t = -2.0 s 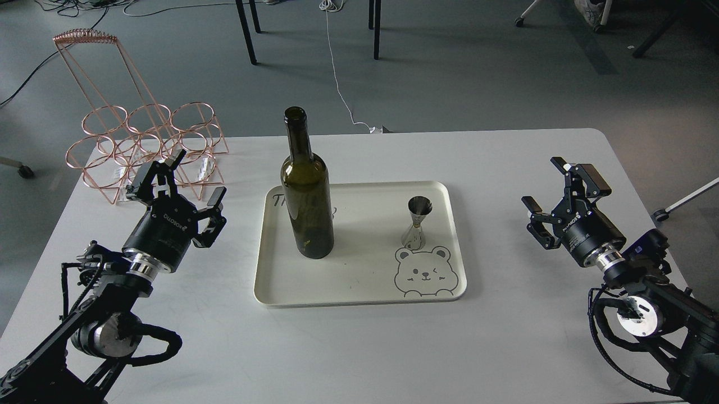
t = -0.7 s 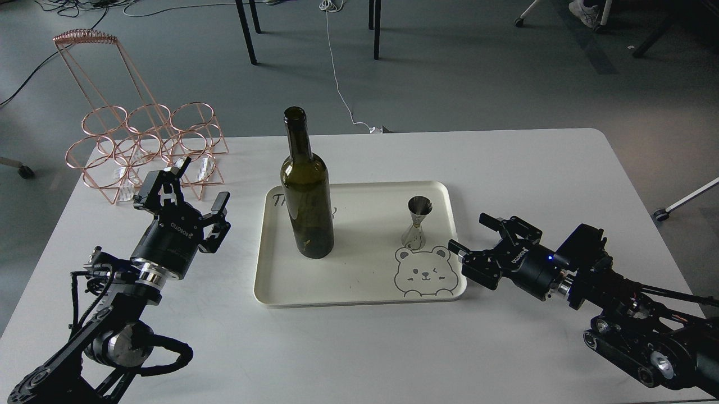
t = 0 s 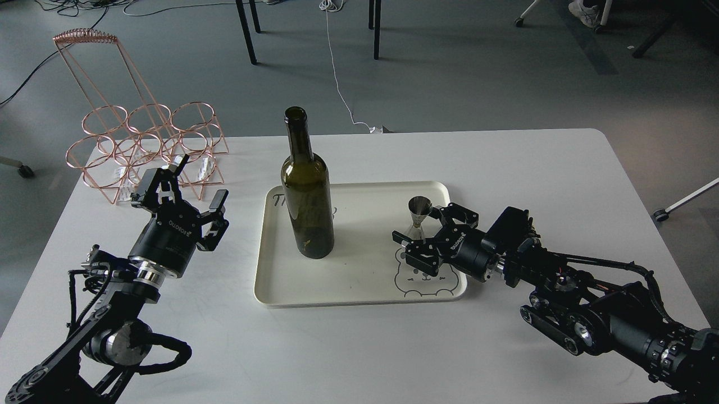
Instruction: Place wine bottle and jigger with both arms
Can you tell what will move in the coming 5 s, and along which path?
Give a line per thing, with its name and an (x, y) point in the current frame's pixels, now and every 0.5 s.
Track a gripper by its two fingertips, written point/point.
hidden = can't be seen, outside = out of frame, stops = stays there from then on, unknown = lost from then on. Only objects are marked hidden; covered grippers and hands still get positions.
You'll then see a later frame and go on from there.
steel jigger: (417, 222) (417, 222) (479, 167) (546, 193) (552, 205) (551, 211) stops
robot's left gripper: (183, 157)/(221, 189) (183, 156)/(221, 188) (183, 154)/(222, 186) (190, 156)/(228, 188) (189, 156)/(228, 187) (191, 156)/(229, 188) (190, 155)/(229, 187) (184, 152)/(222, 184) (146, 136)/(186, 168) (224, 141)/(210, 149) (276, 148)/(243, 120)
robot's right gripper: (397, 228)/(413, 212) (400, 214)/(406, 208) (465, 155)/(472, 151) (540, 180)/(547, 179) (539, 192)/(548, 190) (528, 203)/(555, 199) (560, 226)/(595, 217) (537, 175)/(557, 185) (549, 75)/(530, 119) (533, 104)/(511, 145) (533, 114)/(511, 155)

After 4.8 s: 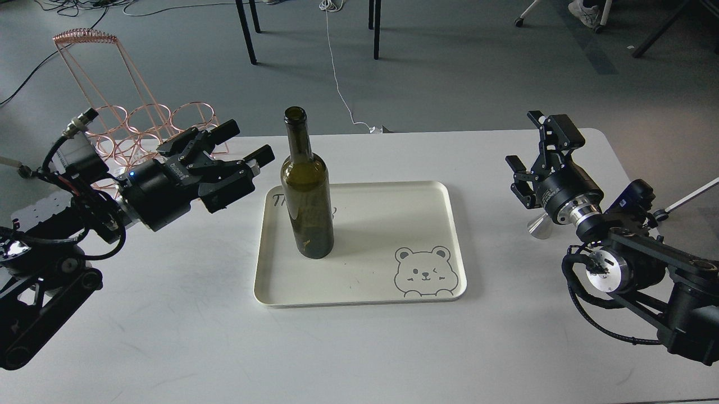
dark green wine bottle: (307, 195) (307, 195) (307, 195) (310, 198) (286, 116) (210, 63) (173, 62) (168, 71) (164, 80) (164, 89) (165, 101)
robot's left gripper: (267, 149)/(236, 127) (299, 144)/(266, 113) (323, 151)/(292, 120) (334, 129)/(328, 123) (331, 79)/(327, 76) outside outside outside outside (174, 5)/(167, 1) (164, 18)/(155, 14)
robot's right gripper: (533, 112)/(511, 152) (532, 115)/(510, 155) (532, 115)/(511, 156) (534, 118)/(512, 158) (534, 118)/(513, 158) (535, 117)/(513, 158) (534, 118)/(513, 159) (534, 120)/(513, 161) (533, 122)/(512, 162) (532, 124)/(511, 164) (531, 130)/(510, 169)

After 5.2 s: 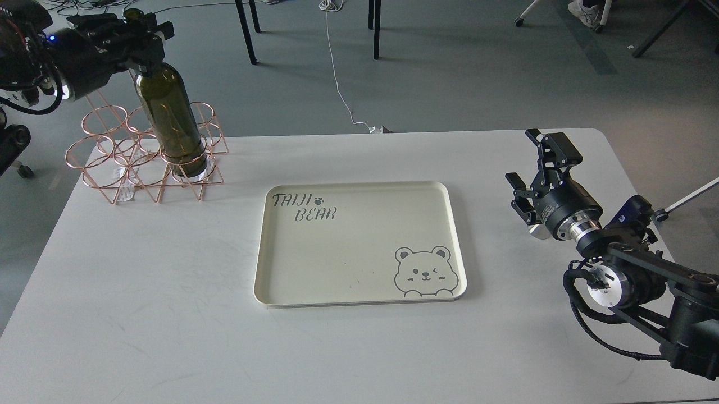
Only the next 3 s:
dark green wine bottle: (165, 105) (165, 110) (170, 118) (173, 129) stops
robot's left gripper: (168, 23)/(159, 19) (170, 38)/(160, 33) (173, 45)/(163, 40) (185, 53)/(150, 36) (178, 12)/outside outside (215, 65)/(244, 105)

